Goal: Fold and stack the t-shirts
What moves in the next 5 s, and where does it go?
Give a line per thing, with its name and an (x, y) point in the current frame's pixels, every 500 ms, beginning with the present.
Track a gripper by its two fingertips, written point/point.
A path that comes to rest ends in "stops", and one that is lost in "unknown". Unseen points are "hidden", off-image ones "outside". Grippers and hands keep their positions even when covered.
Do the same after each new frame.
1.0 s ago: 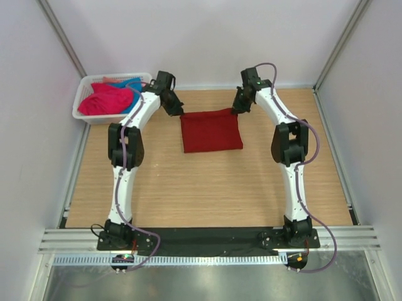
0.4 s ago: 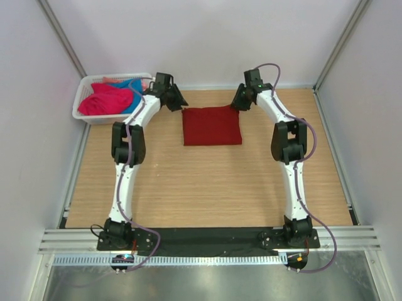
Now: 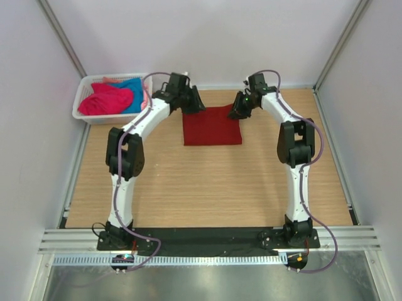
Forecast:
dark red t-shirt: (212, 126) (209, 122) (209, 122) (210, 121) (211, 119) (211, 119) (211, 119) (233, 118) (267, 112) (288, 108) (288, 108)
robot's left gripper: (199, 111)/(204, 109) (193, 106)/(198, 103) (192, 102)/(198, 99) (197, 128)/(203, 126) (188, 134)/(195, 132) (184, 136)/(192, 131) (181, 147)/(189, 143) (184, 146)/(192, 142) (186, 146)/(193, 142) (190, 145)/(197, 141) (185, 136)/(194, 133)
robot's right gripper: (228, 117)/(231, 119) (225, 120)/(228, 122) (223, 110)/(226, 114) (225, 106)/(227, 109) (228, 100)/(231, 107) (239, 107)/(248, 114) (228, 124)/(237, 127) (257, 120)/(257, 120) (292, 116)/(292, 116) (312, 112)/(312, 112) (308, 105)/(321, 115)

